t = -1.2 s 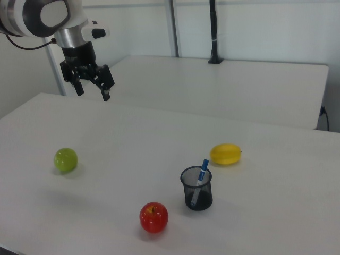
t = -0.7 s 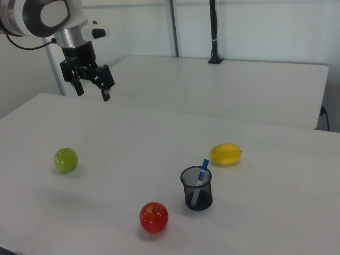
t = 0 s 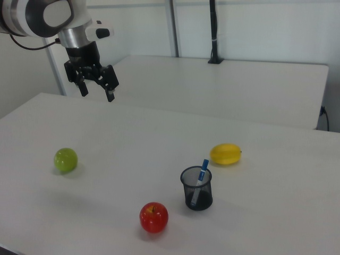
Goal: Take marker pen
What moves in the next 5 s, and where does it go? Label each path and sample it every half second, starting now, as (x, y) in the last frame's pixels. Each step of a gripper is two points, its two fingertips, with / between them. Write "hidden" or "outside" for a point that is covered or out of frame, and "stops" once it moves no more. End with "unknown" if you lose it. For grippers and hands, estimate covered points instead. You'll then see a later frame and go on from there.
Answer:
blue and white marker pen: (200, 183) (200, 183) (200, 183) (200, 183) (200, 183) (200, 183) (200, 183) (203, 183) (205, 181) (185, 153) (166, 124)
black mesh pen holder: (197, 188) (197, 188) (197, 188) (197, 188) (197, 188) (197, 188) (197, 188) (200, 190) (203, 192) stops
gripper: (111, 101)/(87, 96) (141, 95)/(117, 90) (171, 104)/(148, 98) (195, 122)/(174, 117) (202, 139)/(189, 135) (210, 153)/(199, 150) (214, 162)/(203, 160) (213, 167)/(205, 165) (212, 162)/(208, 162) (211, 118)/(207, 117) (177, 101)/(173, 100)

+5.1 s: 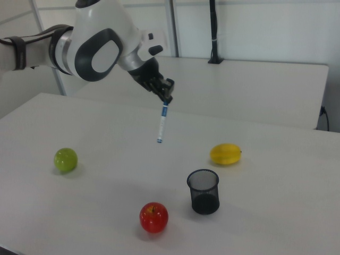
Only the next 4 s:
blue and white marker pen: (163, 121) (119, 124) (101, 138) (103, 141) (105, 145) (107, 150) stops
gripper: (171, 101)/(167, 100) (126, 107)/(123, 105) (109, 124)/(106, 122) (113, 132)/(110, 130) (114, 131)/(109, 129) (120, 132)/(103, 123) (116, 118)/(98, 110) (97, 111)/(78, 102) (91, 104)/(72, 94)

